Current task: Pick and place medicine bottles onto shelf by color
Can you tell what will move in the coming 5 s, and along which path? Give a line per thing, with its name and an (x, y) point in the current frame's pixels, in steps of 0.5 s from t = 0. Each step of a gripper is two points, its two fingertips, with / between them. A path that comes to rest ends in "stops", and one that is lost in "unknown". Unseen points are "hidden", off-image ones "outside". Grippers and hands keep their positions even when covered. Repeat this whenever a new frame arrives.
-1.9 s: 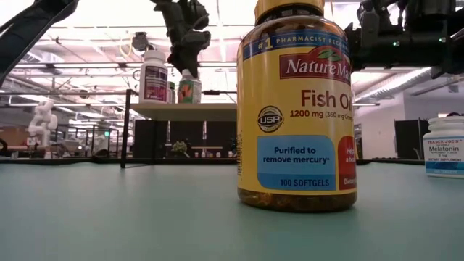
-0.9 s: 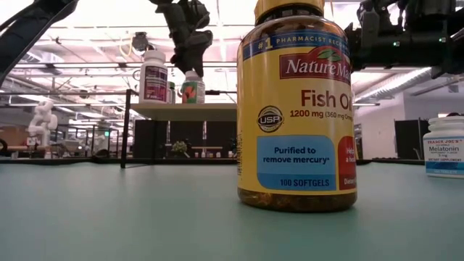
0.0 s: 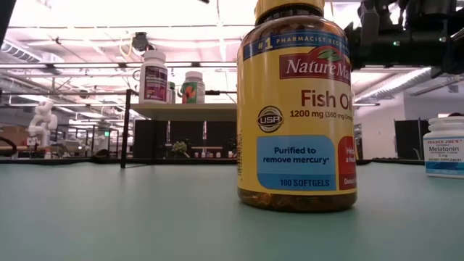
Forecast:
yellow fish oil bottle: (296, 104) (296, 104) (296, 104) (296, 104) (296, 103) (255, 74) (216, 44) (193, 60) (185, 78) stops
robot's left gripper: (212, 2)/outside (250, 11)/outside (271, 21)/outside (299, 27)/outside (314, 50)/(296, 2) (287, 59)/(283, 27) outside (203, 38)/(206, 34) (199, 56)/(201, 54) (222, 27)/(224, 23) (280, 65)/(284, 60)
robot's right gripper: (305, 46)/(305, 52) (306, 57)/(305, 64) (311, 45)/(307, 55) (311, 52)/(307, 61) stops

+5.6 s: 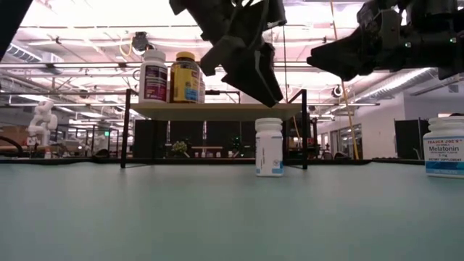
white bottle with blue label: (269, 148) (269, 148) (269, 148) (267, 148) (261, 148) (254, 148) (254, 148) (257, 146) (262, 141) (267, 122) (252, 60)
robot's left gripper: (280, 101)/(272, 107) (274, 106)/(263, 112) (282, 101)/(271, 108) (289, 124)/(278, 128) (284, 128)/(284, 130) (278, 96)/(274, 97) (270, 118)/(256, 124) (259, 132)/(247, 136) (263, 130)/(259, 130) (261, 116)/(263, 111) (251, 42)/(256, 37)

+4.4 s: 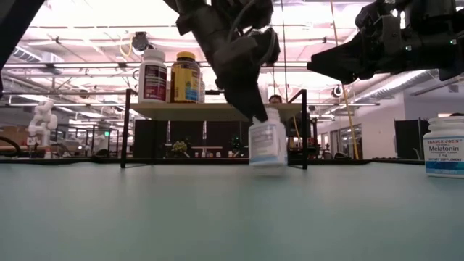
white bottle with blue label: (267, 138) (257, 59) (231, 64) (222, 82) (247, 63) (291, 11) (298, 0) (295, 9) (289, 28) (284, 48) (279, 62)
robot's left gripper: (263, 126)/(264, 123) (251, 51)/(256, 46) (228, 56)/(233, 54) (216, 78)/(221, 76) (244, 60)/(244, 55) outside outside outside outside (265, 24)/outside (270, 53)/(290, 35)
robot's right gripper: (312, 59)/(308, 66) (312, 57)/(308, 64) (312, 59)/(308, 66) (312, 58)/(308, 65) (309, 62)/(308, 68) (327, 11)/(310, 37) outside/(292, 17) outside/(290, 18) (294, 16)/(287, 32) (292, 53)/(297, 55) (285, 76)/(294, 67)

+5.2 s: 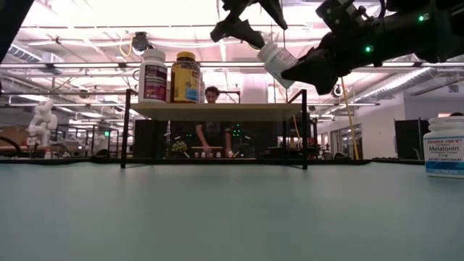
white bottle with blue label: (278, 65) (281, 50) (281, 51) (280, 51) (268, 56) (243, 64) (223, 70) (227, 71) (230, 72) (230, 86) (224, 91)
robot's left gripper: (267, 53)/(287, 35) (263, 53)/(284, 37) (272, 46)/(284, 35) (273, 45)/(283, 36) (259, 41)/(263, 38) (228, 54)/(230, 54) (224, 59)/(225, 59) (224, 34)/(222, 31) (228, 56)/(229, 54) (231, 77)/(231, 77) (225, 84)/(224, 84)
robot's right gripper: (285, 72)/(293, 64) (286, 61)/(295, 55) (286, 62)/(295, 55) (284, 63)/(297, 57) (294, 64)/(310, 55) (295, 64)/(310, 56) (290, 73)/(304, 64) (282, 28)/(291, 36) (274, 51)/(278, 60) (277, 65)/(281, 72) (282, 69)/(286, 77)

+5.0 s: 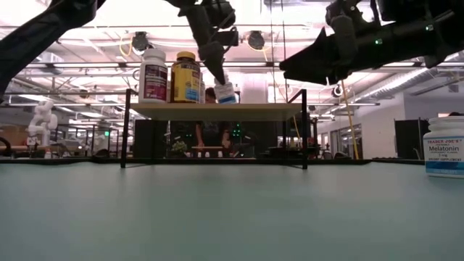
robot's left gripper: (225, 84)/(224, 84) (222, 87)/(221, 87) (221, 87)/(221, 87) (221, 87)/(221, 87) (222, 86)/(222, 87) (228, 83)/(227, 84) (236, 74)/(236, 77) (254, 64)/(257, 65) (265, 76)/(267, 77) (246, 76)/(248, 75) (252, 79)/(254, 78)
robot's right gripper: (282, 69)/(286, 77) (283, 67)/(286, 75) (283, 67)/(286, 75) (283, 67)/(286, 75) (283, 67)/(286, 75) (283, 67)/(286, 75) (283, 67)/(286, 76) (286, 75)/(289, 85) (300, 80)/(300, 91) stops

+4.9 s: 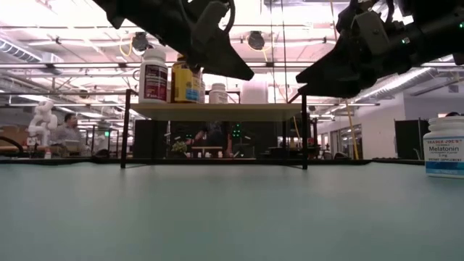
white melatonin bottle: (448, 147) (448, 147) (448, 147) (448, 147) (448, 147) (429, 148) (404, 148) (398, 149) (393, 149) (382, 148) (378, 148)
robot's left gripper: (252, 79)/(254, 78) (256, 72)/(258, 71) (254, 73)/(262, 71) (271, 50)/(275, 44) (280, 52)/(283, 48) (309, 81)/(314, 79) (311, 84)/(316, 82) (308, 89)/(312, 89) (306, 91)/(310, 90) (314, 81)/(319, 78) (337, 96)/(352, 93)
robot's right gripper: (300, 81)/(302, 92) (304, 83)/(306, 98) (350, 62)/(354, 82) outside outside outside (416, 142)/(413, 143) (435, 166)/(431, 166) (403, 155)/(403, 154) (365, 131)/(365, 131) (348, 104)/(349, 104)

